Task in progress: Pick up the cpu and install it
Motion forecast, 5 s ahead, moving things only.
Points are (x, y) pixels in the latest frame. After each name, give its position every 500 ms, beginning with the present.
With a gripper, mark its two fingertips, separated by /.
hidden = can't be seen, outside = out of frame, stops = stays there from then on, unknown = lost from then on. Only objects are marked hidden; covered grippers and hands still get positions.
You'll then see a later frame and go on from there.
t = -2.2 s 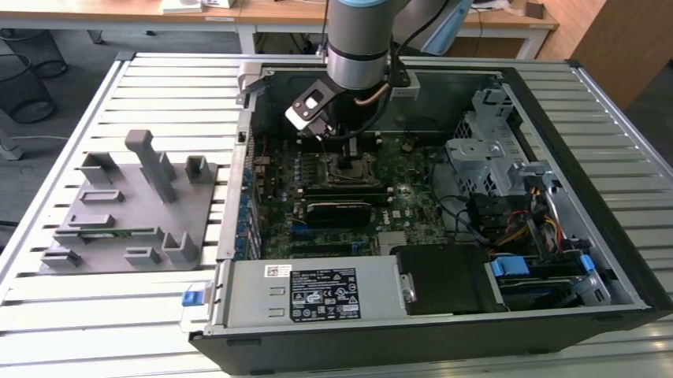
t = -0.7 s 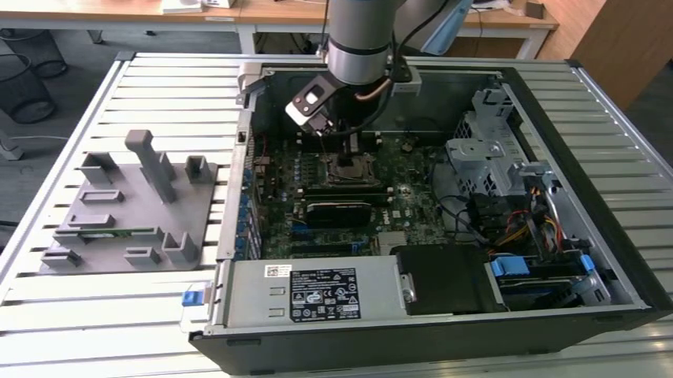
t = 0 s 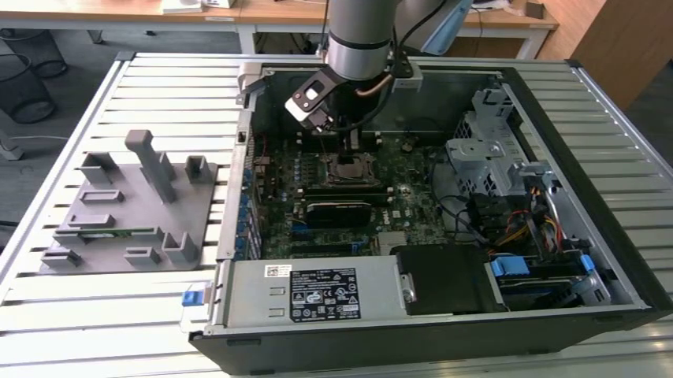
gripper: (346, 172)/(346, 172) (346, 172)/(346, 171) (346, 170)/(346, 170) (347, 168)/(346, 167) (347, 164)/(347, 164) (347, 160)/(347, 160) stops

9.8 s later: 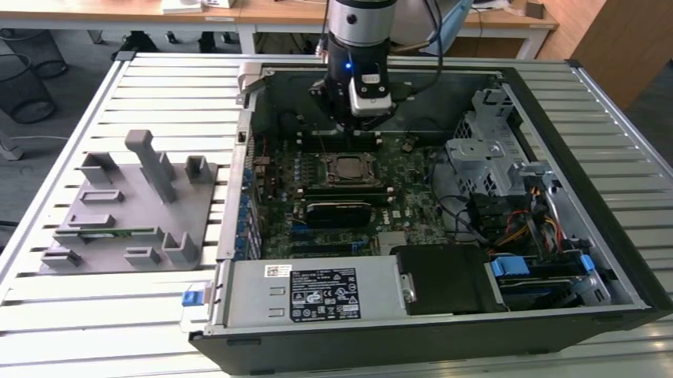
gripper: (350, 154)/(349, 154) (350, 154)/(350, 154) (350, 154)/(350, 154) (350, 154)/(350, 154) (349, 154)/(349, 154) (342, 155)/(341, 155) (335, 155)/(334, 155) (330, 156)/(329, 156) (324, 155)/(324, 155) (317, 154)/(317, 154) (314, 153)/(313, 153)

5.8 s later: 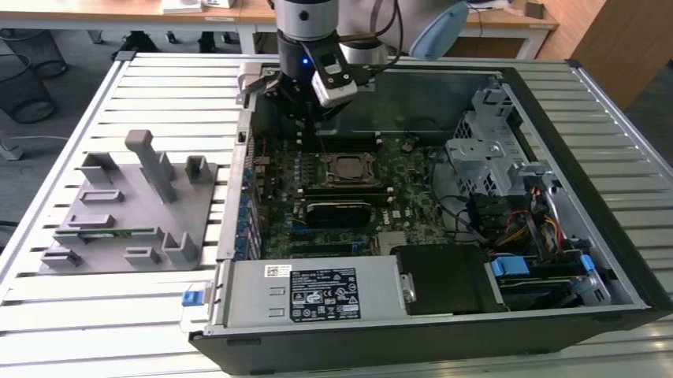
thin metal CPU socket lever: (323, 147) (323, 147) (323, 147) (323, 147) (324, 147) (332, 147) (339, 146) stops
gripper: (311, 149)/(311, 149) (309, 147)/(309, 147) (309, 145)/(309, 145) (309, 143)/(309, 143) (311, 142)/(311, 142) (317, 142)/(317, 142) (326, 142)/(326, 142) stops

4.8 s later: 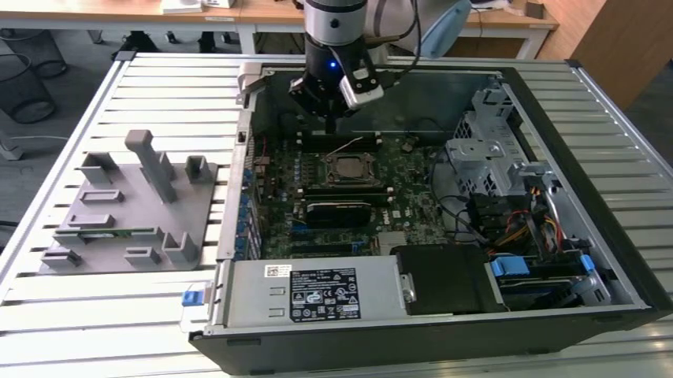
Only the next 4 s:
gripper: (330, 142)/(330, 142) (331, 146)/(330, 146) (331, 146)/(331, 146) (333, 147)/(333, 147) (338, 148)/(338, 148) stops

